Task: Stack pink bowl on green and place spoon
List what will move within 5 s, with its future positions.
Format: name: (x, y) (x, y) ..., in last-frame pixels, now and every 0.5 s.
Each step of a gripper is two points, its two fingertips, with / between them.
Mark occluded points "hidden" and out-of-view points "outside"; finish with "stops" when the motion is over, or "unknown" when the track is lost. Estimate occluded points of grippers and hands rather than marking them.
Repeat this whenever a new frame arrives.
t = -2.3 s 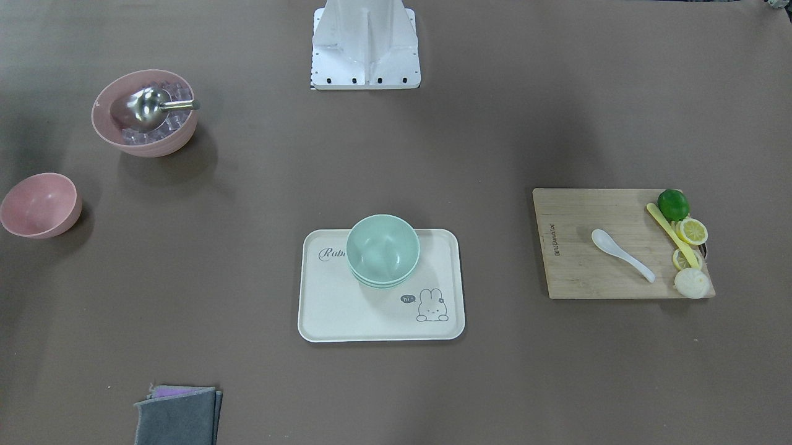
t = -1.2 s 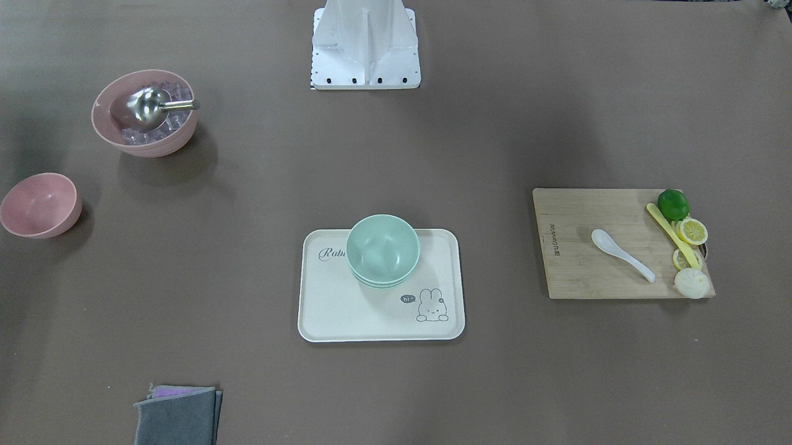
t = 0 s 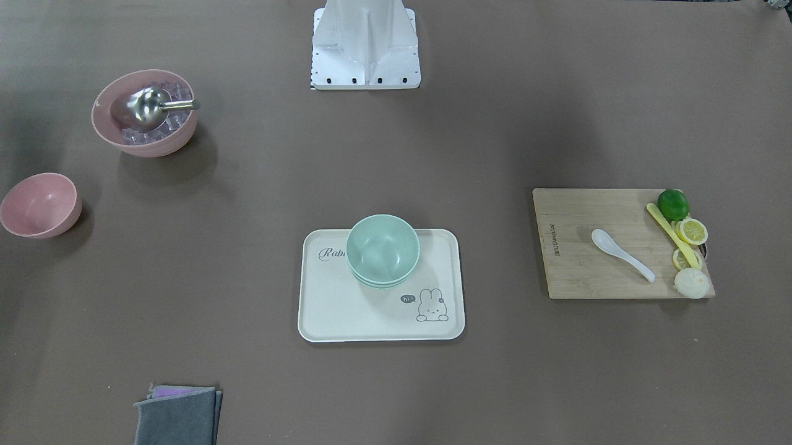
small pink bowl: (41, 205) (41, 205) (41, 205) (41, 205) (41, 205) (52, 211) (70, 221) (150, 227) (251, 231) (338, 233) (391, 236)
robot's left gripper: outside outside outside outside outside outside outside/(755, 184) (710, 224)/(668, 227) (677, 239)/(644, 255) (648, 246)/(621, 264) (631, 250)/(615, 260)
robot's right gripper: outside outside (4, 209)/outside (31, 208)/outside (32, 208)/outside (18, 212)/(14, 213) (34, 224)/(31, 225) (124, 241)/(121, 242) (274, 227)/(271, 228) (342, 230)/(339, 230) (357, 237)/(355, 237)

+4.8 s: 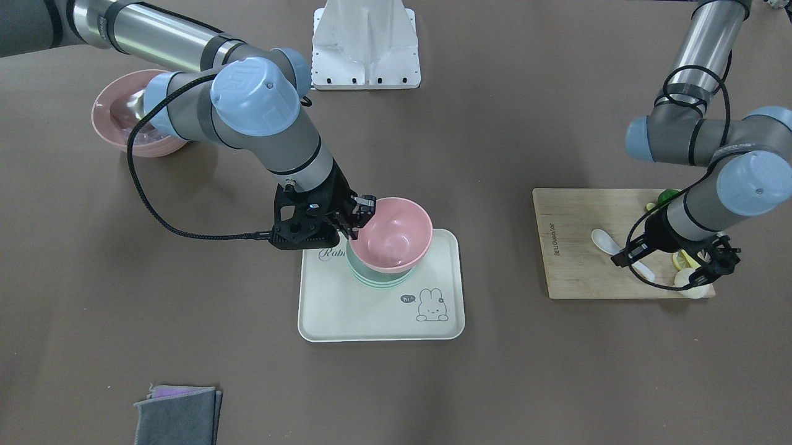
white soup spoon: (620, 253) (621, 253) (612, 256) (578, 256) (491, 241) (409, 228) (404, 238) (400, 247) stops
robot's left gripper: (634, 249)/(615, 261) (627, 254)/(619, 259) (624, 257)/(617, 261) (592, 266)/(586, 270) (505, 263)/(498, 267) (421, 241)/(413, 245) (406, 235)/(387, 242) (450, 232)/(410, 243) (616, 218)/(575, 218) (761, 197)/(715, 189) outside/(768, 181)
robot's right gripper: (355, 235)/(352, 236) (357, 239)/(354, 239) (355, 239)/(352, 239) (367, 224)/(327, 226) (294, 235)/(247, 236) (189, 248)/(142, 253) (164, 248)/(118, 253) (135, 250)/(87, 254) (25, 250)/outside outside outside

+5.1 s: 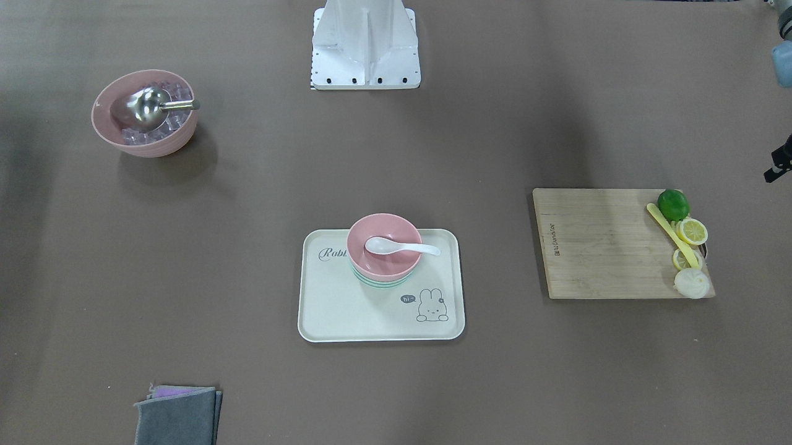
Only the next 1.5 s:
robot's left gripper: outside/(770, 180) outside/(781, 177) outside/(782, 176) outside/(789, 176)

